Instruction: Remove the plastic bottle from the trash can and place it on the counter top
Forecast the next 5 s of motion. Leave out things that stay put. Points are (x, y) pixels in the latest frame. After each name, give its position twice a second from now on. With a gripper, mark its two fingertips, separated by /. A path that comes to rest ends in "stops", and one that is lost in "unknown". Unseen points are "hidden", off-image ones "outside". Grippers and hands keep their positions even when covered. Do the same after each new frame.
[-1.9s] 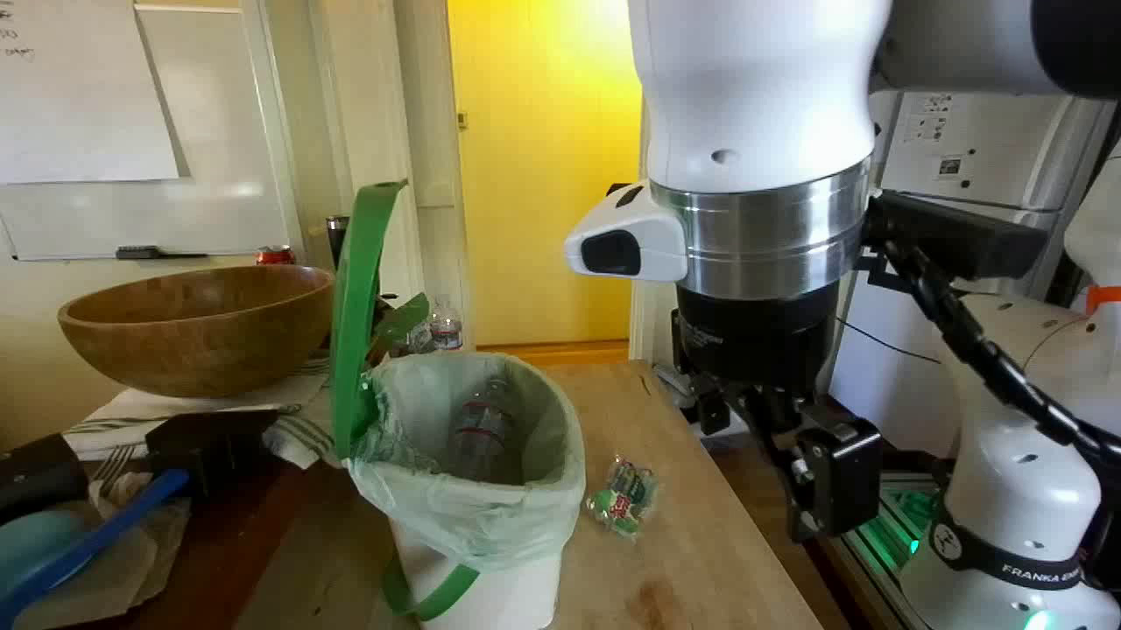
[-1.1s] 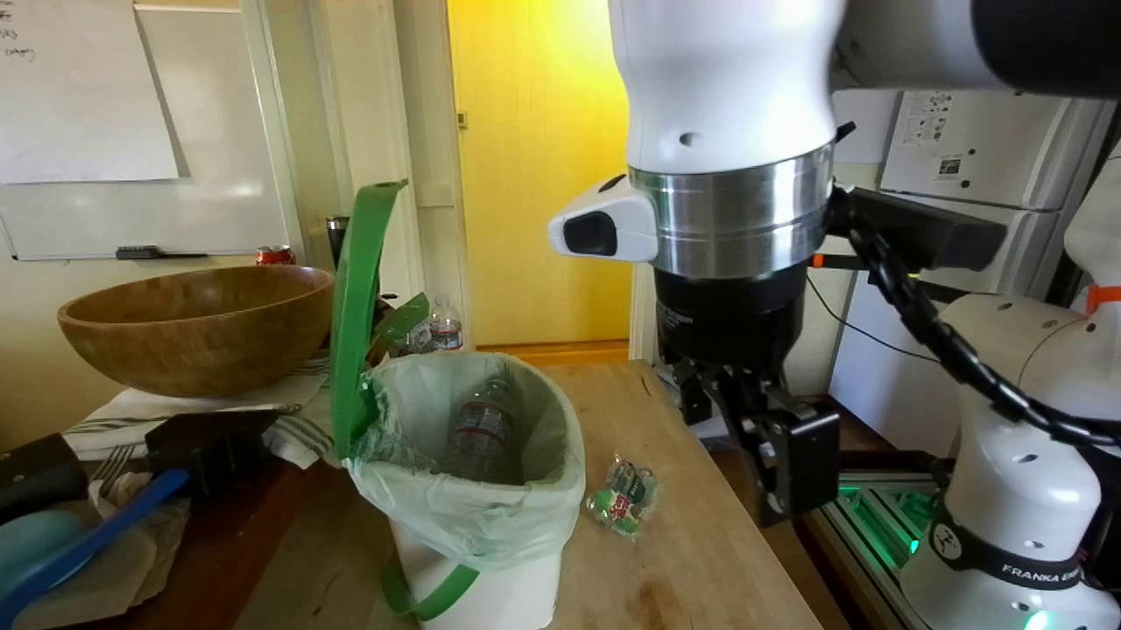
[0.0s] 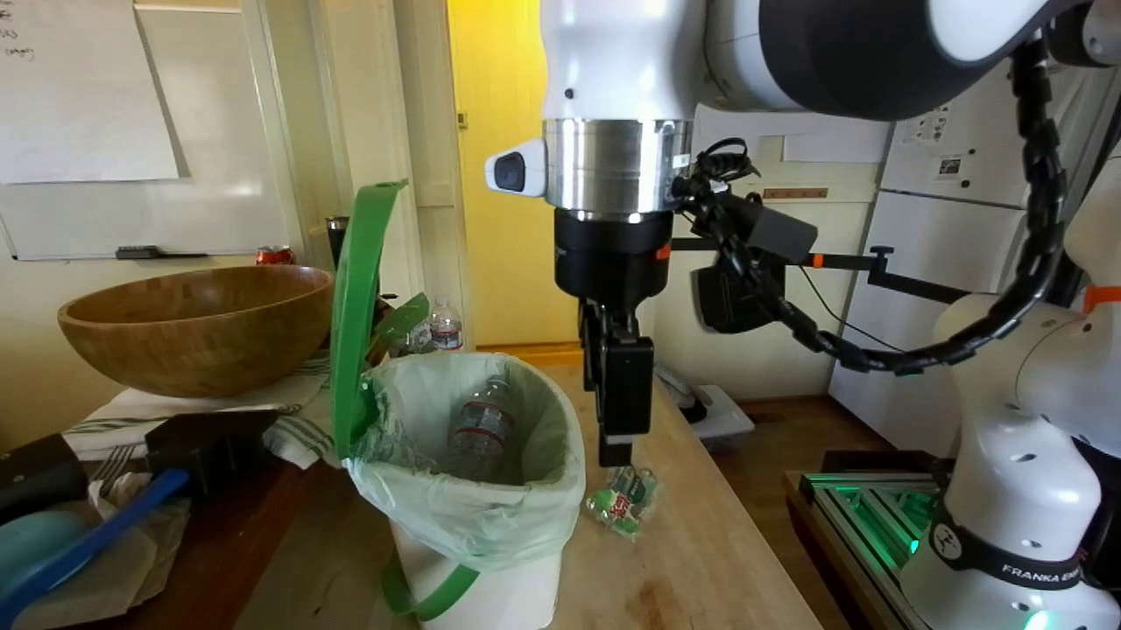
gripper: (594, 388)/(612, 456) (568, 384)/(549, 441) (536, 394)/(478, 429) (547, 400)/(477, 424) (542, 404)/(468, 415) (548, 415)/(474, 425) (536, 400)/(460, 401) (565, 393)/(491, 396) (577, 406)/(506, 413) (589, 413)/(519, 425) (581, 437)/(533, 451)

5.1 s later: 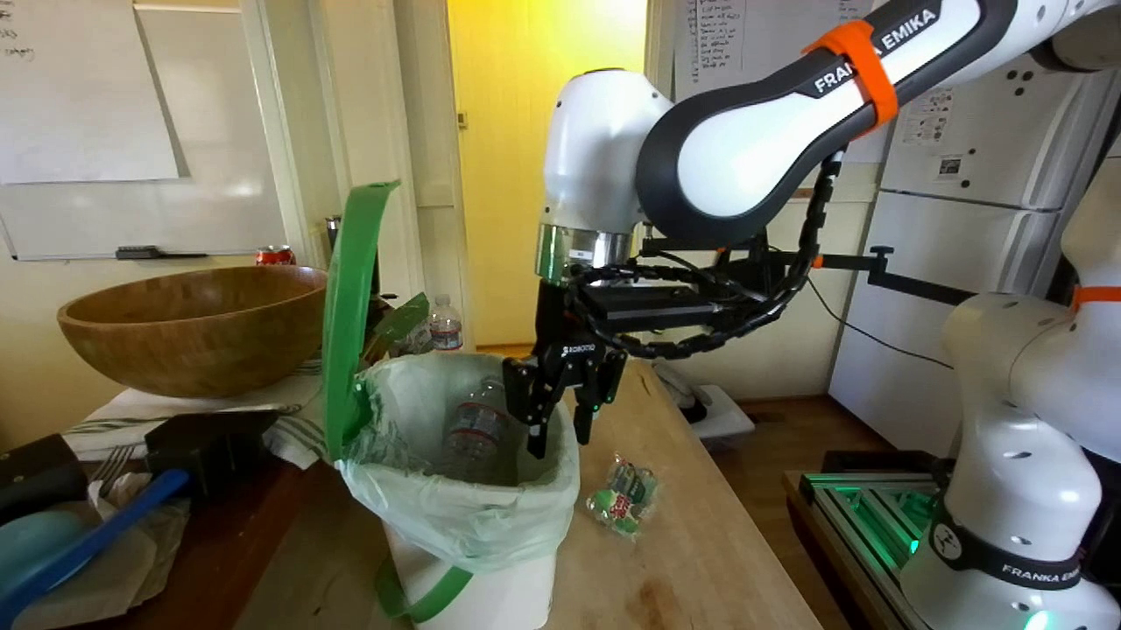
white trash can with green lid: (457, 464) (455, 433) (485, 414) (507, 404) (526, 397) (537, 391) stops
gripper: (578, 439)/(536, 453) (574, 446)/(560, 452) (595, 433)/(587, 440) (592, 408)/(586, 416) (577, 403)/(576, 411) (564, 394)/(564, 402) (553, 392)/(554, 400) (550, 392)/(551, 400) (542, 382)/(545, 402) (532, 359)/(536, 399) (532, 340)/(538, 381)

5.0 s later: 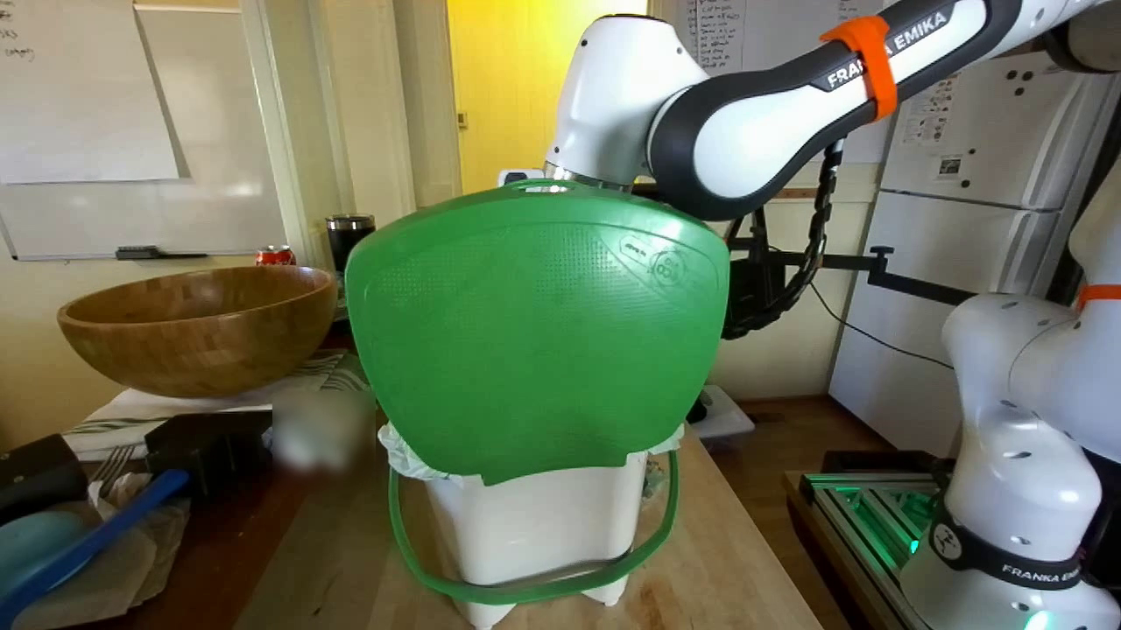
gripper: (532, 340)/(538, 381) (533, 351)/(532, 389) (516, 374)/(500, 405) (514, 383)/(489, 408) (512, 349)/(487, 366) (514, 319)/(492, 316) (514, 326)/(501, 307) (510, 340)/(512, 316) (516, 319)/(518, 314) (530, 295)/(530, 295) (539, 298)/(539, 297)

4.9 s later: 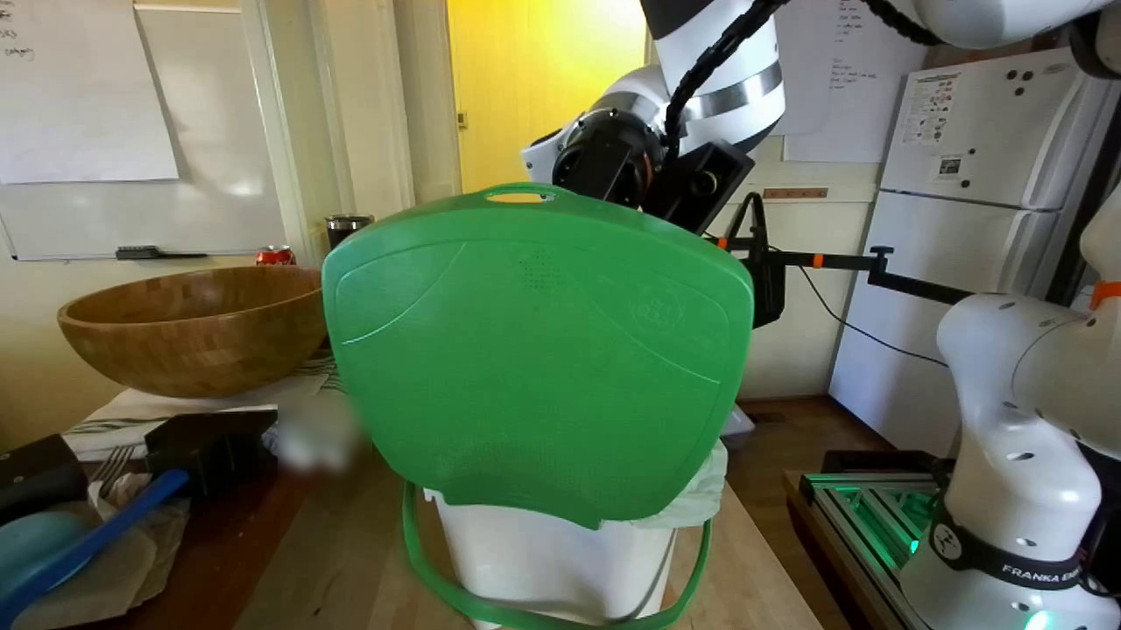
white trash can with green lid: (545, 403) (544, 404) (542, 406) (541, 415) (538, 527) (549, 512) stops
gripper: (540, 291)/(540, 290) (532, 316)/(532, 315) (523, 324)/(523, 324) (524, 293)/(524, 292) (526, 236)/(527, 235) (520, 223)/(521, 221) (496, 230)/(497, 228) (486, 287)/(481, 254) (540, 328)/(506, 308) (562, 368)/(526, 374) (564, 398)/(533, 421)

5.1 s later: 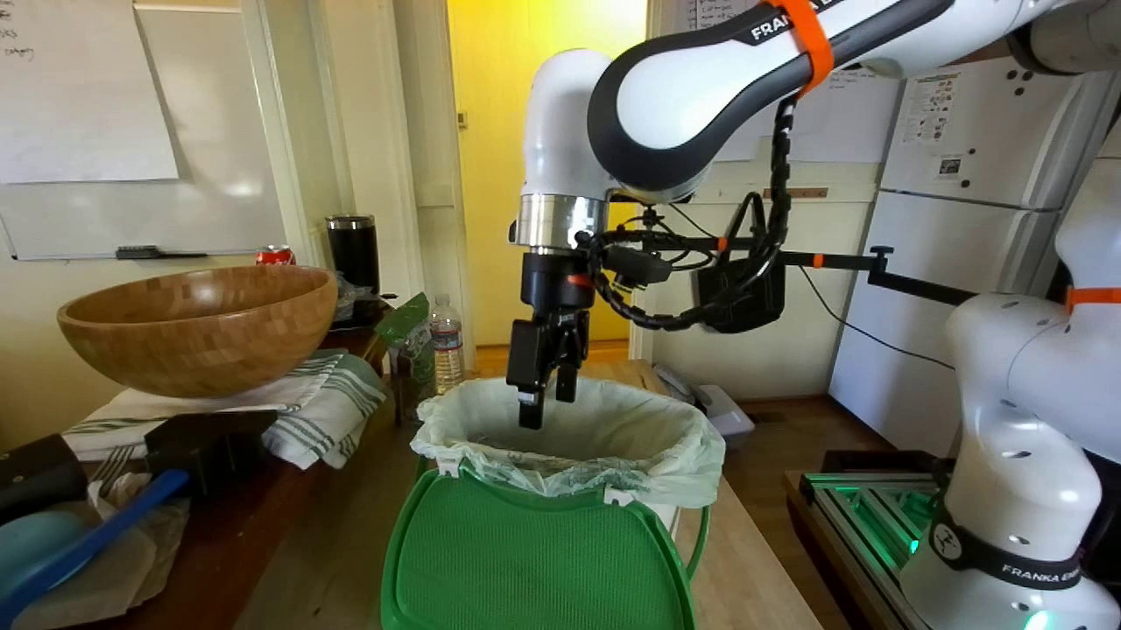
gripper: (564, 401)/(533, 426) (547, 419)/(519, 454) (538, 424)/(513, 464) (538, 443)/(516, 492) (531, 455)/(514, 494) (520, 465)/(517, 473) (510, 434)/(510, 435) (529, 427)/(517, 448) (541, 435)/(516, 481) (543, 455)/(520, 506) (529, 470)/(516, 497)

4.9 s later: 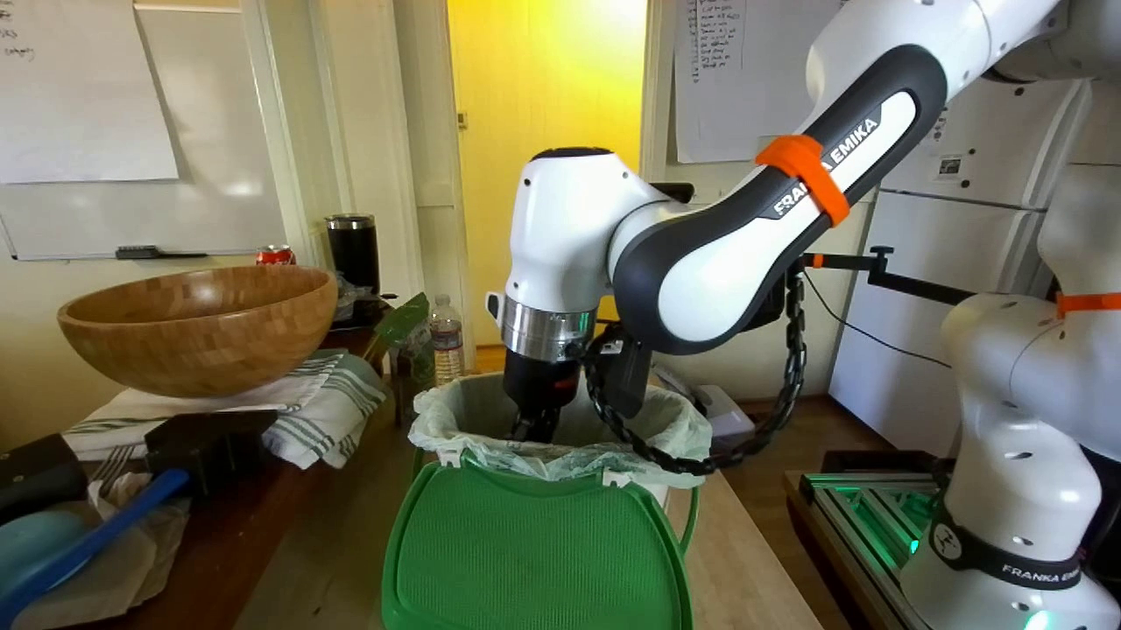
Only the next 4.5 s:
clear plastic bottle: hidden hidden hidden (542, 357) (579, 299) (587, 309) (595, 330) (591, 361) (580, 374) hidden
gripper: (534, 469)/(518, 503) (515, 466)/(512, 472) (507, 422)/(506, 424) (525, 338)/(524, 339) (566, 279)/(566, 279) (575, 281)/(575, 282) (585, 319)/(584, 319) (584, 356)/(583, 357) (570, 370)/(562, 375) (569, 356)/(545, 368)

